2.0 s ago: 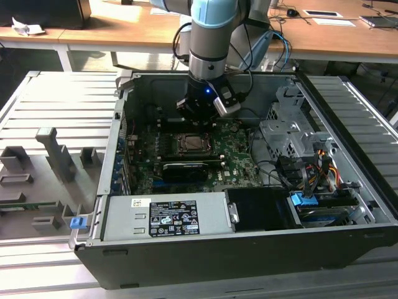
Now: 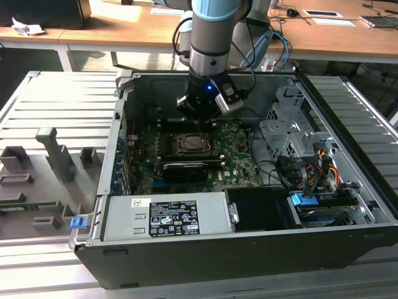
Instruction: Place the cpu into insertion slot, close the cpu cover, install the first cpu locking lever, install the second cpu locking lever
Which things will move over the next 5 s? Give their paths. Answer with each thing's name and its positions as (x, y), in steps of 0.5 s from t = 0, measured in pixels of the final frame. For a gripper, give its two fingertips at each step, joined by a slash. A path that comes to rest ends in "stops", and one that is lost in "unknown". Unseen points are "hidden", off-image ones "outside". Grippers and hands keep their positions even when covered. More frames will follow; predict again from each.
gripper: (200, 130)/(199, 130) (200, 131)/(200, 131) (201, 124)/(200, 124) (201, 127)/(201, 127) (202, 134)/(202, 134) (203, 142)/(203, 142) (202, 141)/(202, 141) (202, 145)/(202, 145) (192, 147)/(192, 147) (184, 152)/(184, 152) (183, 150)/(182, 150)

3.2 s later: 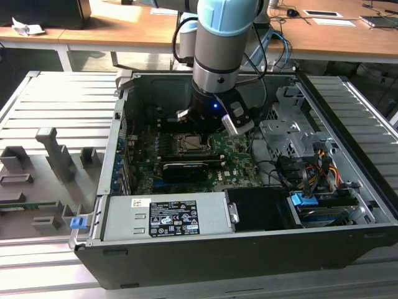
gripper: (203, 143)/(202, 143) (200, 146)/(200, 146) (186, 149)/(186, 149) (183, 151)/(183, 151) (182, 150)/(182, 151) (181, 151)/(181, 151) (181, 153)/(181, 153) (180, 153)/(179, 153) stops

